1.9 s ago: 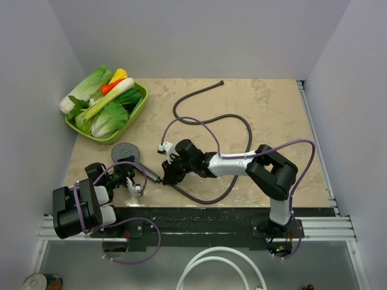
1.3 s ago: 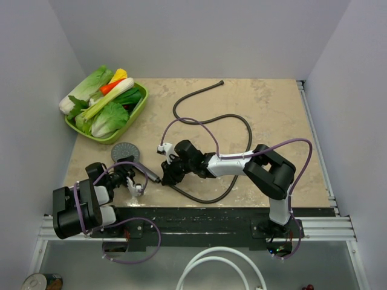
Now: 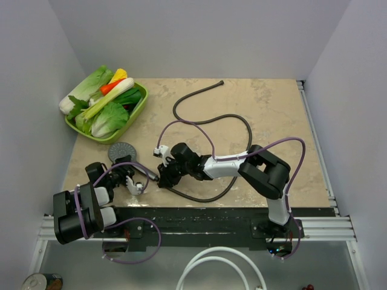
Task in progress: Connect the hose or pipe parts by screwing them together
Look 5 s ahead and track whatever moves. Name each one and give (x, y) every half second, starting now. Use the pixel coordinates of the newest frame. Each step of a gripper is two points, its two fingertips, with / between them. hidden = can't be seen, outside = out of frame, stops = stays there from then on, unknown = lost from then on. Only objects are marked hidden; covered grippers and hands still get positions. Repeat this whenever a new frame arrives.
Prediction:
robot's right gripper: (160, 185)/(161, 183) (160, 183)/(162, 181) (160, 182)/(162, 179) (160, 180)/(162, 178) (160, 180)/(162, 178) (157, 180)/(159, 177) (155, 179)/(157, 177) (152, 181)/(154, 180) (152, 178)/(154, 178) (153, 165)/(163, 162) (159, 166)/(172, 152)

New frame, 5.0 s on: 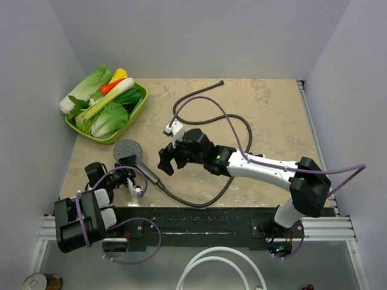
robot's right gripper: (159, 166)/(172, 152) (160, 191)/(170, 175) (158, 186)/(162, 179) (156, 189)/(163, 178) (159, 184)/(162, 180) (158, 183)/(161, 180) (155, 184)/(157, 183) (156, 180)/(159, 185) (155, 156)/(168, 149) (167, 181)/(177, 167) (163, 193)/(171, 180)

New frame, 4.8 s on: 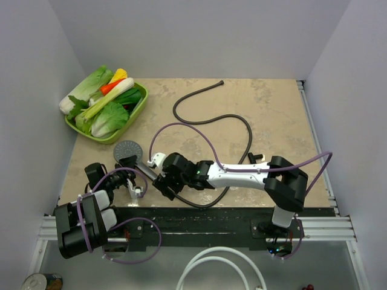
robot's right gripper: (164, 193)/(173, 179) (161, 190)/(164, 184) (160, 186)/(162, 183) (156, 185)/(157, 185) (157, 172)/(160, 175) (169, 160)/(187, 150) (174, 176)/(187, 162) (163, 187)/(173, 173) (162, 190)/(167, 183) (161, 186)/(163, 183) (159, 183)/(161, 182)

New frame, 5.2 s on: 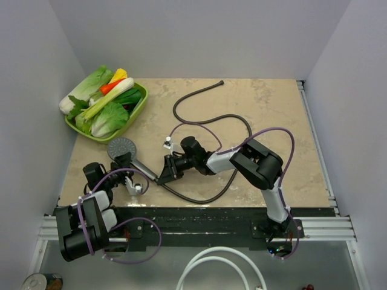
robot's right gripper: (158, 183)/(159, 183) (158, 177)/(160, 178) (164, 161)/(174, 154) (163, 188)/(171, 176) (160, 185)/(163, 180) (159, 184)/(162, 181) (152, 187)/(154, 186) (153, 181)/(155, 184) (156, 160)/(166, 154) (165, 192)/(174, 180) (160, 187)/(165, 180)

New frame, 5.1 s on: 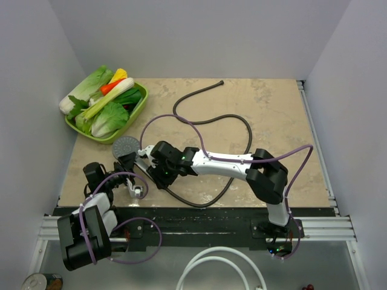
robot's right gripper: (159, 186)/(163, 181) (157, 185)/(160, 183) (152, 186)/(154, 186) (154, 180)/(156, 184) (160, 163)/(173, 153) (160, 195)/(170, 180) (158, 188)/(162, 182) (159, 185)/(162, 182) (151, 189)/(152, 189) (149, 182)/(151, 186) (150, 156)/(162, 150)

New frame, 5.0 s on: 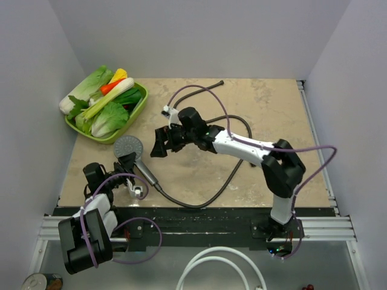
robot's right gripper: (152, 156)/(165, 149) (161, 191)/(172, 176) (158, 196)/(166, 184) (159, 186)/(161, 183) (155, 187)/(158, 185) (151, 186)/(152, 187) (151, 168)/(159, 168) (163, 181)/(175, 168) (160, 190)/(169, 178) (160, 186)/(163, 182) (153, 187)/(155, 186)

